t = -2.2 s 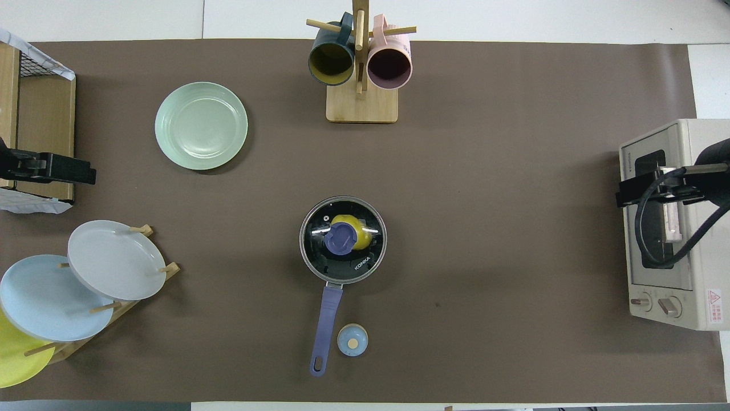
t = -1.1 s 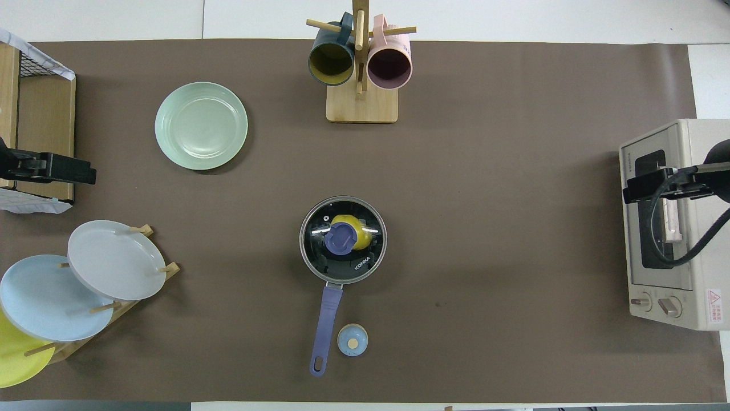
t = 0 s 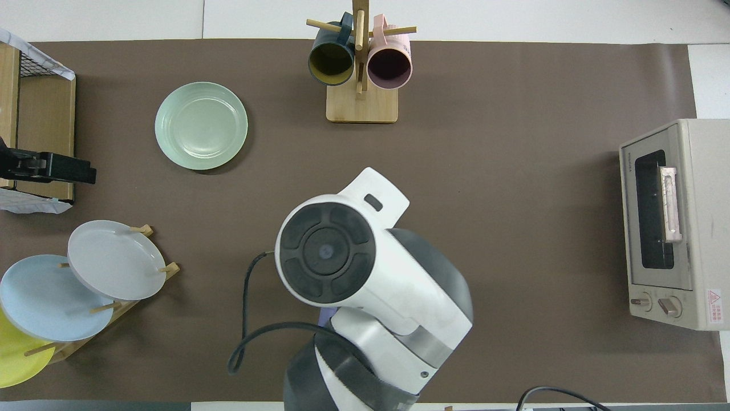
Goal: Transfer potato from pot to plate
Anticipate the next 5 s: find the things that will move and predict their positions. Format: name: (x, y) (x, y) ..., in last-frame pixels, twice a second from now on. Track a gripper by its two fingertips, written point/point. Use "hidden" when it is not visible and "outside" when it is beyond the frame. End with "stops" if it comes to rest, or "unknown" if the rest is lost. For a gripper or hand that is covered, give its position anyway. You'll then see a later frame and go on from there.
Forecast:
glass lid with blue knob: hidden hidden (343, 240) (343, 240) (343, 240) (343, 240) (346, 236) (388, 199) (487, 168) (541, 173) (542, 187)
robot's left gripper: (88, 174)/(24, 171) (88, 175)/(24, 171) (89, 175)/(26, 172) (96, 176)/(33, 171) (97, 176)/(34, 171) (97, 176)/(34, 171) (97, 176)/(34, 171) (97, 176)/(34, 171) (115, 175)/(52, 171) (255, 198)/(200, 201) (349, 212)/(304, 217)
robot's right gripper: (373, 237)/(319, 241) (367, 229)/(319, 233) (368, 237)/(322, 243) (367, 239)/(323, 247) (368, 235)/(325, 245) (368, 232)/(329, 241) (359, 230)/(328, 237) (410, 183)/(378, 189) (527, 147)/(497, 157) (558, 161)/(531, 171) (566, 177)/(539, 186)

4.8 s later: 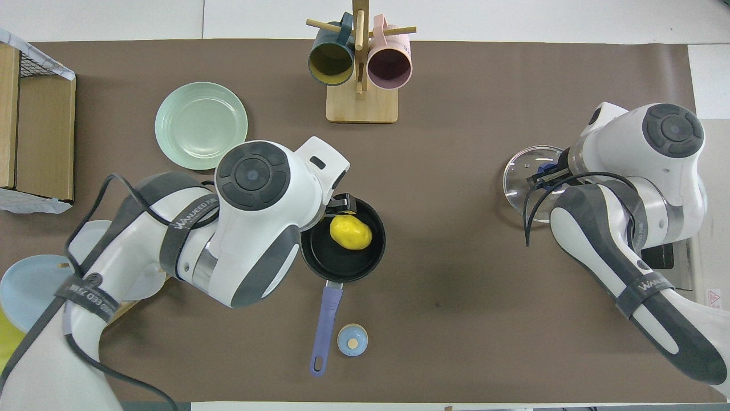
yellow potato: (350, 232) (350, 232) (350, 232) hidden hidden hidden hidden hidden (331, 239) (337, 244) (340, 249)
robot's left gripper: (336, 208)/(289, 214) (354, 223)/(311, 228) (360, 239)/(317, 241) (363, 245)/(321, 246) (366, 239)/(324, 242) (364, 237)/(329, 239) (359, 236)/(335, 238) (351, 234)/(335, 236) (322, 222)/(322, 223) (334, 225)/(317, 227) (354, 232)/(312, 236)
robot's right gripper: (561, 173)/(534, 182) (562, 183)/(535, 192) (581, 168)/(539, 180) (645, 173)/(587, 179) (652, 193)/(591, 193) (646, 202)/(587, 204) (655, 198)/(596, 198) (663, 199)/(604, 198) (670, 199)/(611, 197) (663, 198)/(604, 197) (664, 198)/(605, 197)

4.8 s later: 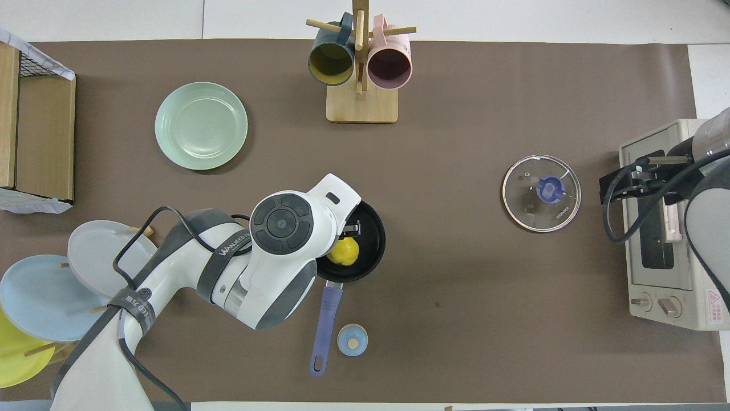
robot's left gripper: (345, 229)/(310, 233) (358, 233)/(316, 237) (358, 231)/(325, 235) (352, 228)/(337, 230) (344, 227)/(344, 227) (361, 232)/(342, 235) (376, 258)/(334, 268) (373, 256)/(333, 268) (350, 237)/(310, 249) (358, 245)/(318, 257) (361, 245)/(322, 258)

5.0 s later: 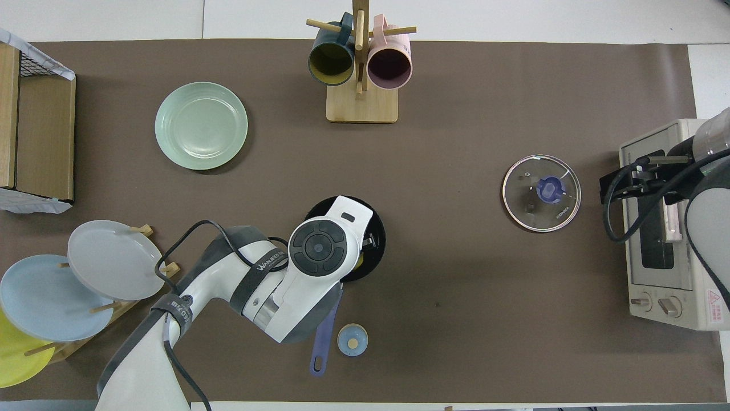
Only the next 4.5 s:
yellow potato: (347, 251) hidden (343, 244) (253, 179) (182, 125) (196, 125) (205, 133) stops
robot's left gripper: (360, 245)/(322, 258) (353, 246)/(328, 255) (354, 236)/(328, 245) (310, 187)/(279, 196) (186, 114)/(155, 118) (211, 117)/(185, 118) (215, 129)/(186, 130) (161, 104)/(112, 106) (87, 160)/(23, 162) (101, 192)/(40, 194)

